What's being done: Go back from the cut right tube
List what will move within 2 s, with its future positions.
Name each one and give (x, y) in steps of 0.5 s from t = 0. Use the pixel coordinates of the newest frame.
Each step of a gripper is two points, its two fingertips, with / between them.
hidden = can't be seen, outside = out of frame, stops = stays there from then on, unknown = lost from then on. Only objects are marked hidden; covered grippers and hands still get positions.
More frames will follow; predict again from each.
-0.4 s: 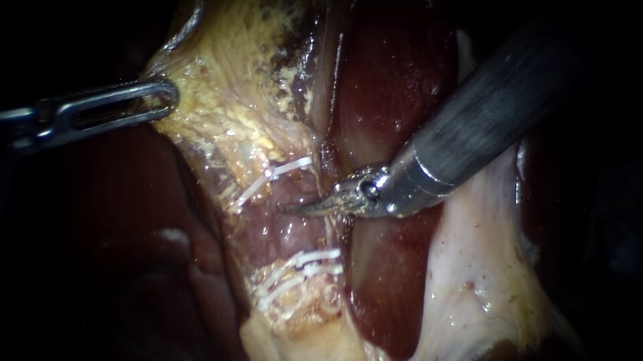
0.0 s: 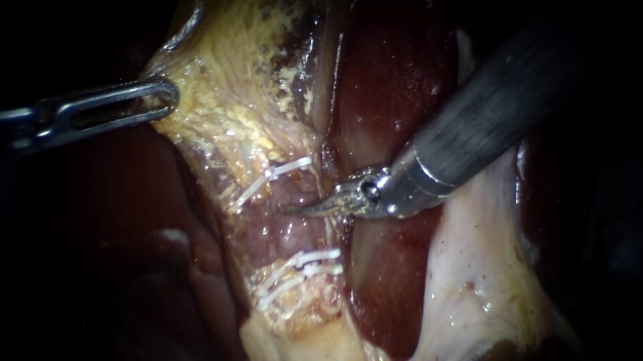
right gripper (curved scissors): (281, 209)/(283, 212) (281, 219)/(276, 227) (296, 214)/(283, 240) (341, 203)/(350, 250) (376, 170)/(385, 222)

